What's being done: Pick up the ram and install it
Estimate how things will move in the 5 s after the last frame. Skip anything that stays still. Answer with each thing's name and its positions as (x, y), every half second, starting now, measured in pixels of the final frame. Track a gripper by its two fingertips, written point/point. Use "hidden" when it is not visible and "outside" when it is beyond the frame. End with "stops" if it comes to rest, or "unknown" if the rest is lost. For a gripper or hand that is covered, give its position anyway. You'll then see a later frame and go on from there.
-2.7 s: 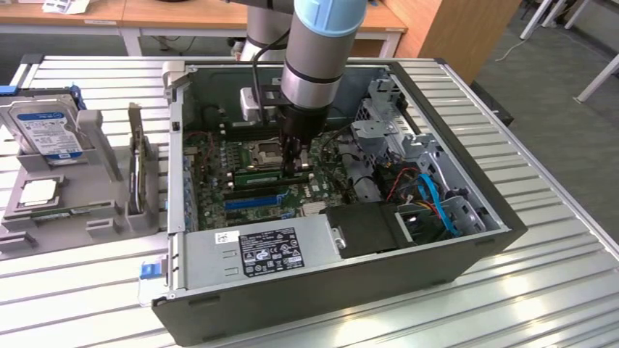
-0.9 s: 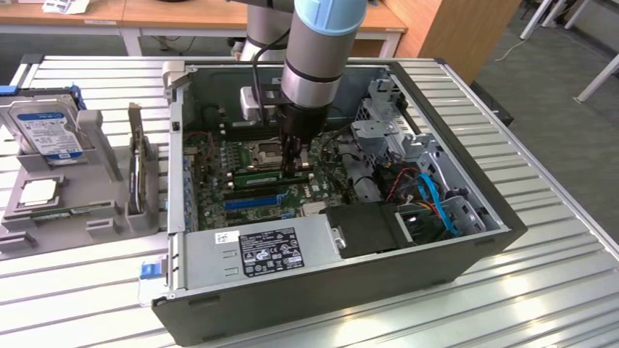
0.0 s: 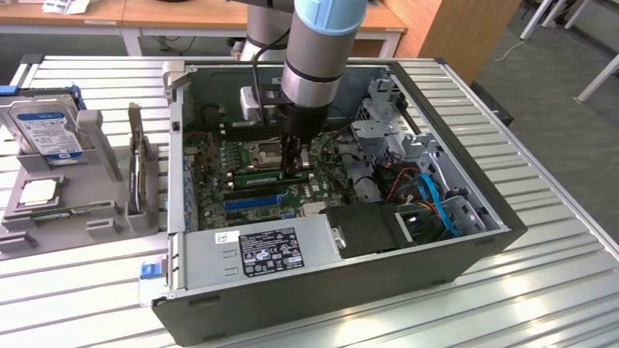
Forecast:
gripper: (286, 171)/(287, 176) (285, 170)/(287, 177) (285, 169)/(287, 176) (286, 166)/(288, 173) (286, 162)/(288, 170) (287, 159)/(289, 166) (288, 155)/(290, 162) (288, 151)/(291, 158) (289, 146)/(291, 153) (290, 141)/(292, 149) (291, 136)/(293, 144)

